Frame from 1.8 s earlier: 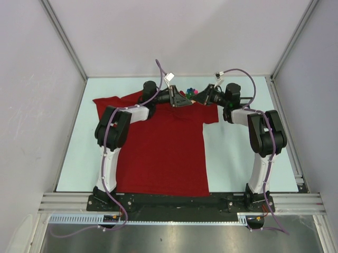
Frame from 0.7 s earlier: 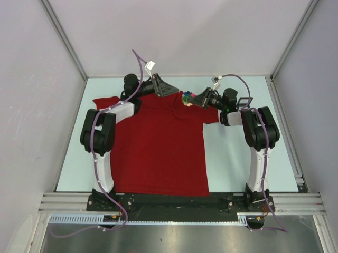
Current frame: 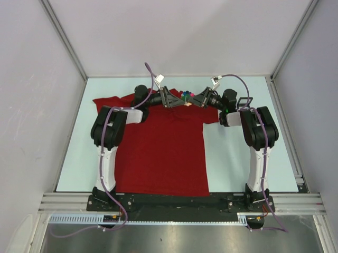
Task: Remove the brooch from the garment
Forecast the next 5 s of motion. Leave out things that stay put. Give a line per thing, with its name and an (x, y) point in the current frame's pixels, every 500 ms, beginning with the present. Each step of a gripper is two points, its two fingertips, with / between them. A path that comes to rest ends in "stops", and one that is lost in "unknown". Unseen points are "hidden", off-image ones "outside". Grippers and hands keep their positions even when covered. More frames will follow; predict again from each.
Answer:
multicolored flower brooch: (187, 98) (187, 98) (186, 99) (186, 99) (185, 99) (185, 100) (185, 101) (183, 102) stops
robot's right gripper: (187, 100)/(187, 100) (186, 100)/(186, 100) (185, 101)/(185, 101) (185, 100)/(185, 100) (185, 101)/(185, 101) (184, 102)/(184, 102) (184, 103)/(184, 103) (183, 103)/(183, 103) (180, 103)/(180, 103) stops

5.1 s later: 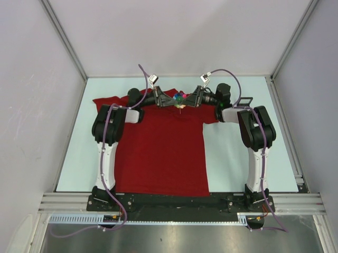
multicolored flower brooch: (180, 101) (181, 101) (182, 102) (182, 102) (183, 102) (186, 102) (191, 98) (191, 98) (189, 99) stops
robot's left gripper: (178, 102)/(178, 102) (179, 103)/(179, 103) (180, 104)/(180, 104) (180, 104)/(180, 104) (180, 103)/(180, 103) (179, 103)/(179, 103) (189, 107)/(189, 107) (192, 108)/(192, 108) (193, 105)/(192, 104) (185, 97)/(185, 97) (175, 96)/(176, 97)
robot's right gripper: (180, 102)/(181, 102) (182, 102)/(183, 102) (184, 101)/(184, 102) (183, 102)/(183, 102) (183, 102)/(183, 102) (185, 102)/(185, 102) (192, 99)/(192, 99) (192, 99)/(192, 99) (190, 100)/(190, 100) (187, 101)/(187, 101) (188, 99)/(188, 99)

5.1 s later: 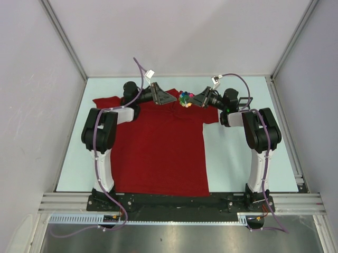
robot's left gripper: (175, 98)/(176, 98) (184, 104)/(185, 105) (185, 103)/(185, 104) (185, 104)/(185, 104) (185, 104)/(185, 104) (184, 104)/(184, 104) (183, 106)/(183, 106) (182, 107)/(183, 107) (182, 105)/(182, 105) (182, 106)/(182, 106) (180, 108)/(180, 108)
robot's right gripper: (188, 99)/(188, 99) (188, 99)/(188, 99) (187, 99)/(187, 99) (186, 99)/(186, 99) (186, 99)/(186, 99) (185, 99)/(185, 99) (184, 101)/(184, 101) (183, 101)/(183, 101) stops

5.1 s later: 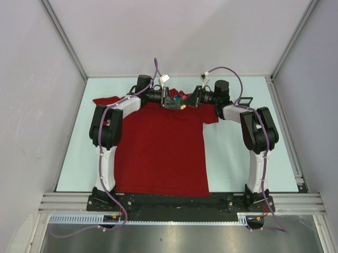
robot's left gripper: (180, 108)/(180, 108) (178, 108)/(180, 108) (173, 102)/(174, 102) (177, 101)/(178, 102) (179, 102)/(179, 103) (180, 104)/(181, 104) (181, 103)/(181, 103) (181, 104)/(181, 104) (180, 106)/(180, 106) (179, 106)/(180, 106) (173, 102)/(173, 102)

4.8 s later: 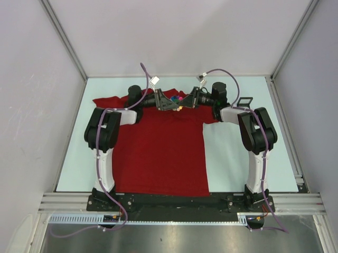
robot's left gripper: (177, 105)/(178, 105) (172, 101)/(172, 101) (173, 102)/(173, 101) (174, 102)/(174, 102) (175, 102)/(175, 102) (175, 102)/(175, 102) (175, 102)/(175, 102) (176, 102)/(176, 102) stops

